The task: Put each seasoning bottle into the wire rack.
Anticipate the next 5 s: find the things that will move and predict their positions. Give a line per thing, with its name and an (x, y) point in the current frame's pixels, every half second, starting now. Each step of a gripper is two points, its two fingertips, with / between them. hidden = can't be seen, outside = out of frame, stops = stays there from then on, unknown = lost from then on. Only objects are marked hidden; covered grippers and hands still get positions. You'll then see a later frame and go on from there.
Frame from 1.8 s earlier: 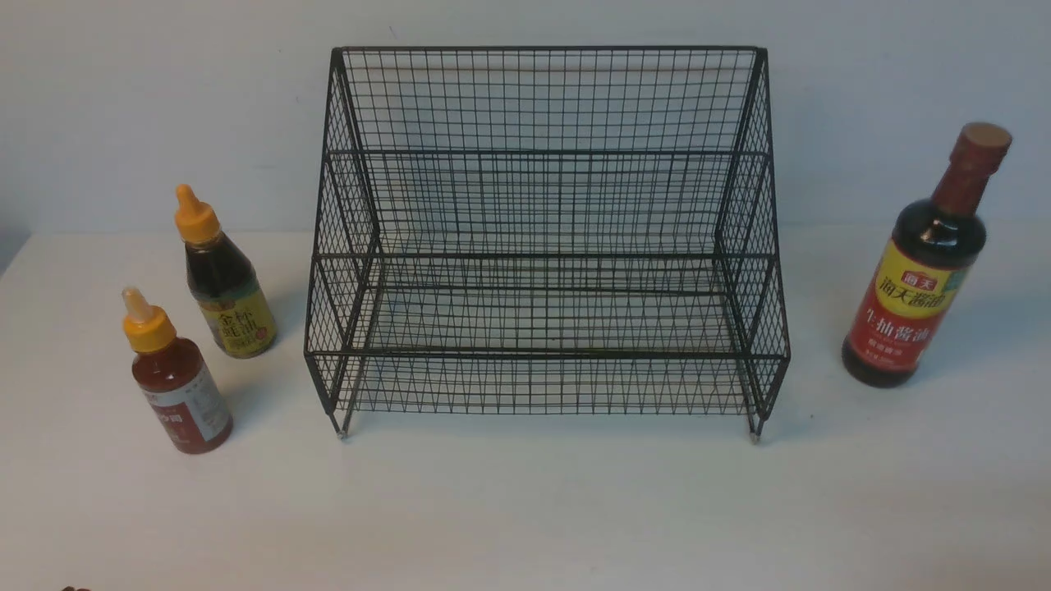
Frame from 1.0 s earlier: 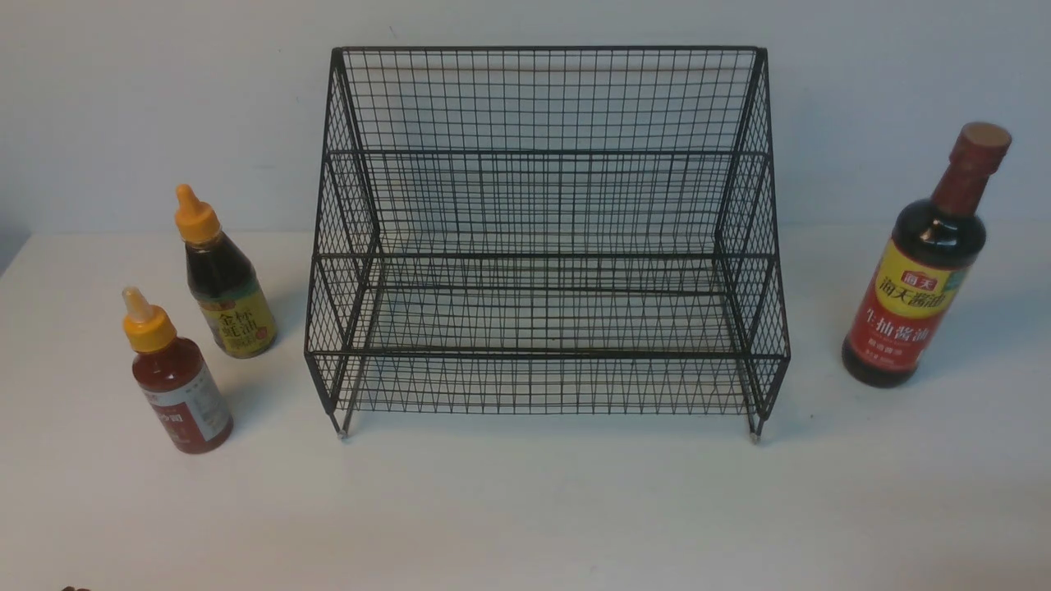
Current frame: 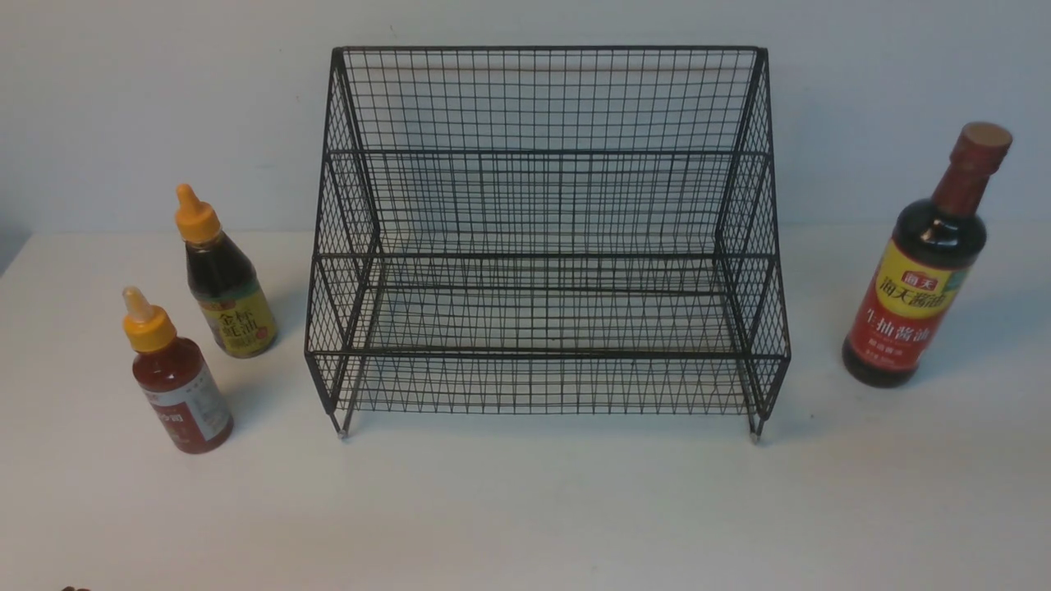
tall soy sauce bottle: (921, 268) (921, 268) (921, 268) (921, 268) (854, 204) (787, 140) (719, 76) (714, 155) (689, 195) (665, 215) (655, 218)
robot's right gripper: outside outside (986, 86)/outside (934, 159)/(1004, 162) (911, 172)/(951, 169) outside outside (692, 24)/(726, 19) (680, 105)/(714, 101) (643, 112)/(677, 104) outside

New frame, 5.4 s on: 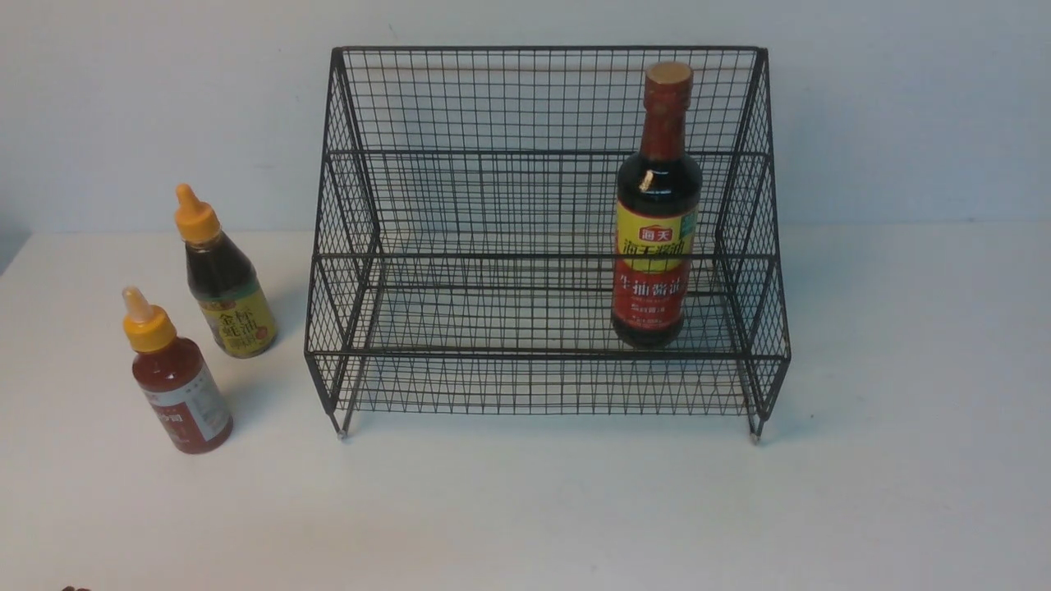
robot's left gripper: outside outside outside outside outside outside outside outside outside (47, 244)/(105, 243) (60, 280)/(139, 270)

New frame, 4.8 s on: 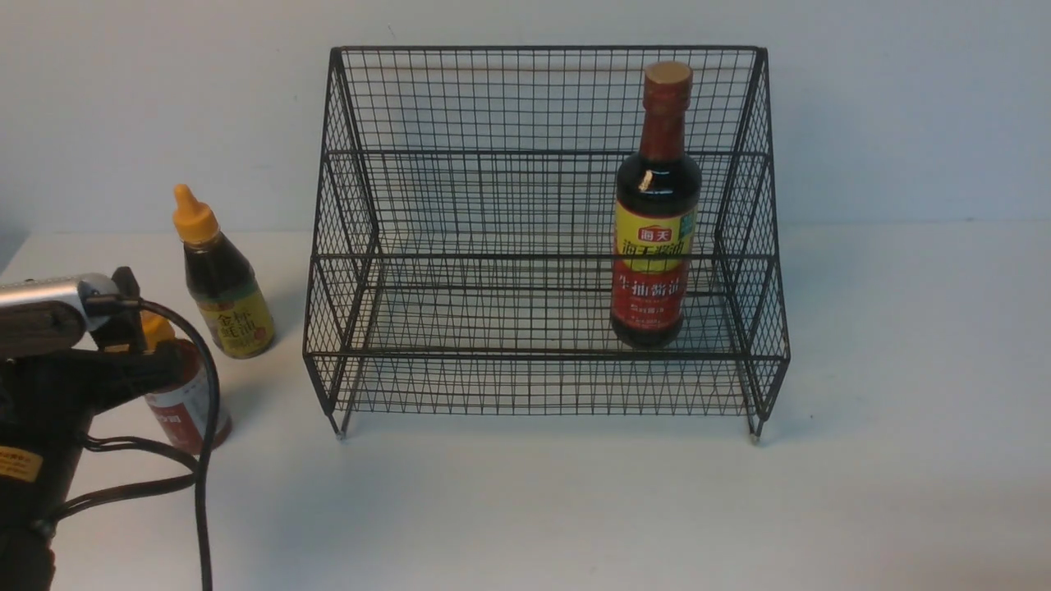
red sauce squeeze bottle: (176, 381) (176, 381) (167, 383) (175, 377) (181, 320) (238, 295) (337, 312) (416, 325) stops
robot's left gripper: (38, 283)/(120, 273) (74, 276)/(150, 265) (98, 302)/(167, 290) (146, 301)/(184, 297) (122, 227)/(165, 228) (317, 116)/(359, 127) (410, 177)/(446, 187) (427, 240)/(460, 250) (398, 211)/(455, 226) (58, 85)/(64, 84) (94, 149)/(139, 148)

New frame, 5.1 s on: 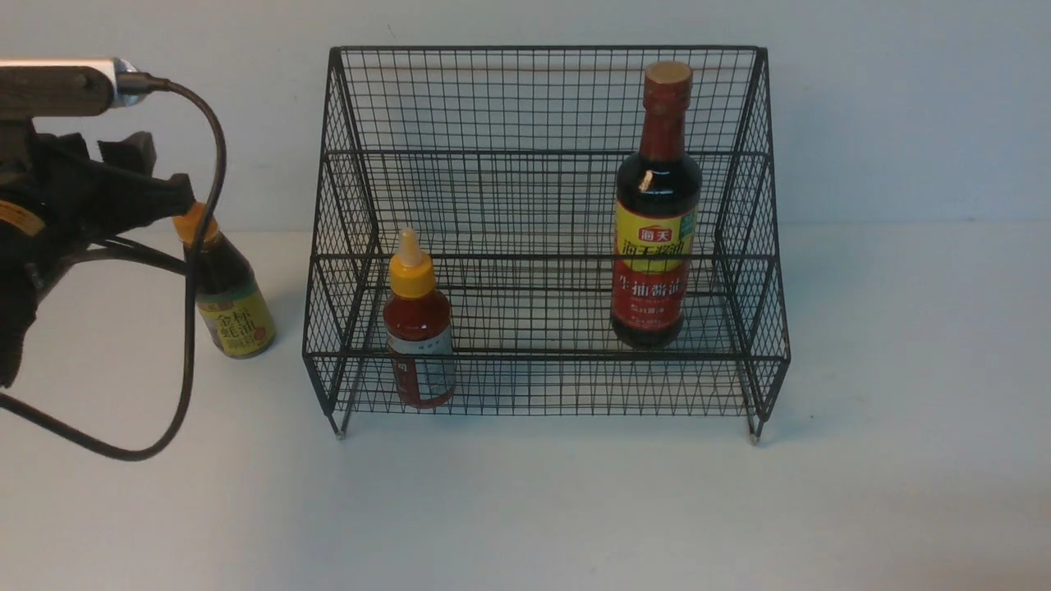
dark oyster sauce squeeze bottle: (225, 281) (225, 281) (220, 281) (230, 232) (318, 113) (550, 194) (570, 263) (548, 290) (542, 317) stops
robot's left gripper: (94, 137)/(152, 137) (127, 149)/(197, 149) (160, 203)/(223, 204) (181, 188)/(220, 191) outside (559, 105)/(603, 127) (592, 193)/(630, 215) (550, 209)/(588, 226) (549, 244)/(586, 261) (519, 150)/(581, 177) (272, 53)/(274, 54)

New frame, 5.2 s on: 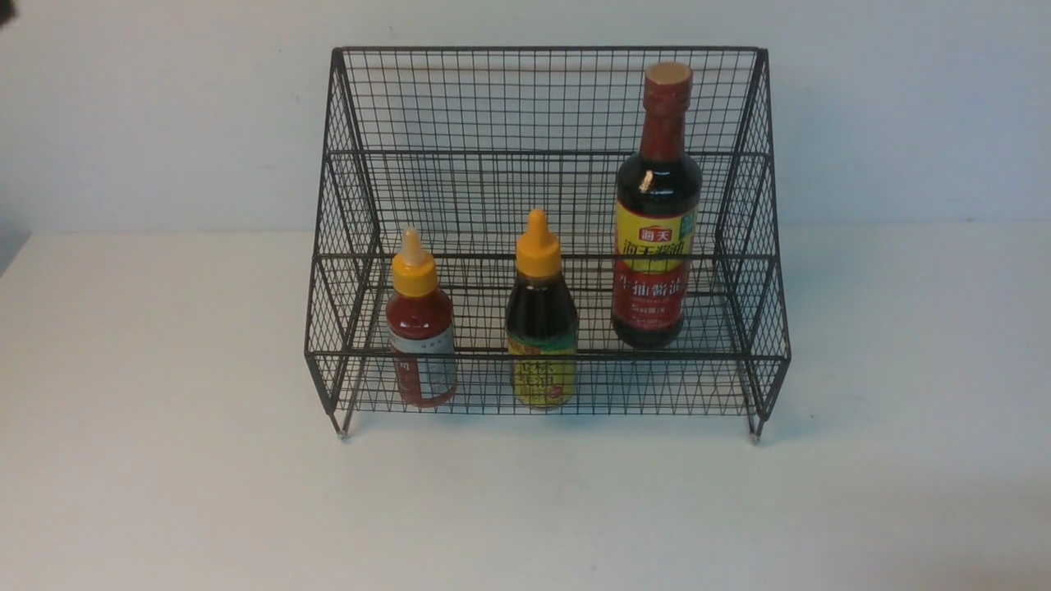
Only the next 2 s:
robot's left gripper: outside outside (37, 558)/(38, 558) outside outside

